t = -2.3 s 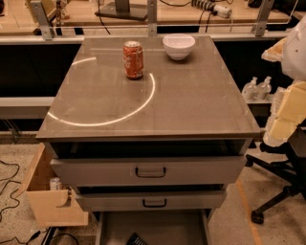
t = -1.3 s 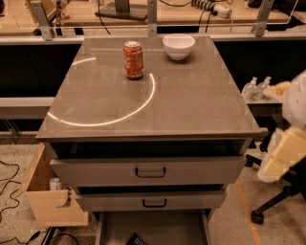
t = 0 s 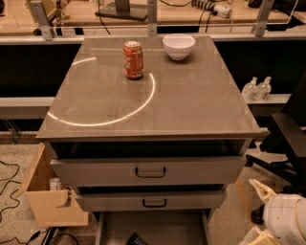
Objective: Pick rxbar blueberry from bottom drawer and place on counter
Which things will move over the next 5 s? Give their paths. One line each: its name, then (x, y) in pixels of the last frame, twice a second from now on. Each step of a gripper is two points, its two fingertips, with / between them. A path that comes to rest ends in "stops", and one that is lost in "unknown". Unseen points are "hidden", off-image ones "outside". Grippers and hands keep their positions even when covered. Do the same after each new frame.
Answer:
robot gripper: (250, 180)/(238, 243) (236, 194)/(222, 243) (222, 207)/(207, 243) (205, 212)/(189, 243) (201, 214)/(184, 243) (188, 220)/(170, 243) (175, 222)/(155, 243) (163, 222)/(142, 243) (157, 221)/(136, 243) (155, 221)/(133, 243) (152, 222)/(130, 243)

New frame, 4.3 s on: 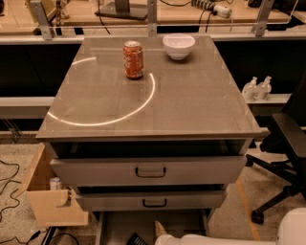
robot gripper: (156, 221)/(134, 243) (153, 222)/(131, 243) (150, 223)/(128, 243) (148, 224)/(126, 243) (147, 226)/(125, 243) (146, 226)/(124, 243) (145, 227)/(124, 243) (144, 227)/(124, 243) (142, 229)/(127, 243) (139, 232)/(130, 243) (138, 234)/(131, 243)

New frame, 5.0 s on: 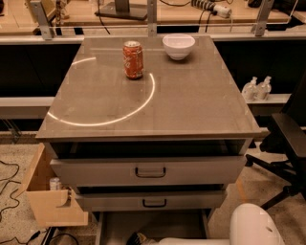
dark blue RXBAR snack bar: (139, 243) (137, 243) (143, 241) (153, 237) (164, 234) (175, 232) (186, 230) (197, 229) (203, 228) (206, 228) (209, 228)
robot gripper: (138, 234)/(131, 243) (136, 234)/(130, 243) (141, 232)/(136, 243) (150, 227)/(145, 241) (159, 224)/(155, 240) (169, 222)/(166, 239) (179, 220)/(177, 237) (189, 218)/(187, 236) (195, 217)/(193, 235) (197, 216)/(195, 235) (200, 216)/(197, 236)

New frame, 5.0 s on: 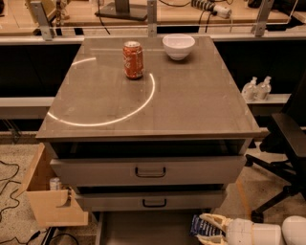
dark blue RXBAR snack bar: (209, 228) (213, 219) (213, 205) (210, 188) (207, 171) (195, 158) (183, 142) (172, 126) (161, 114) (152, 107) (151, 105)
robot gripper: (200, 216)/(197, 236) (204, 206)/(201, 227) (203, 191)/(199, 213) (199, 173)/(196, 197) (196, 155)/(193, 181) (181, 140)/(179, 166) (168, 124)/(167, 149) (157, 110)/(157, 133) (148, 100)/(148, 120) (141, 93)/(140, 112) (139, 91)/(139, 110)

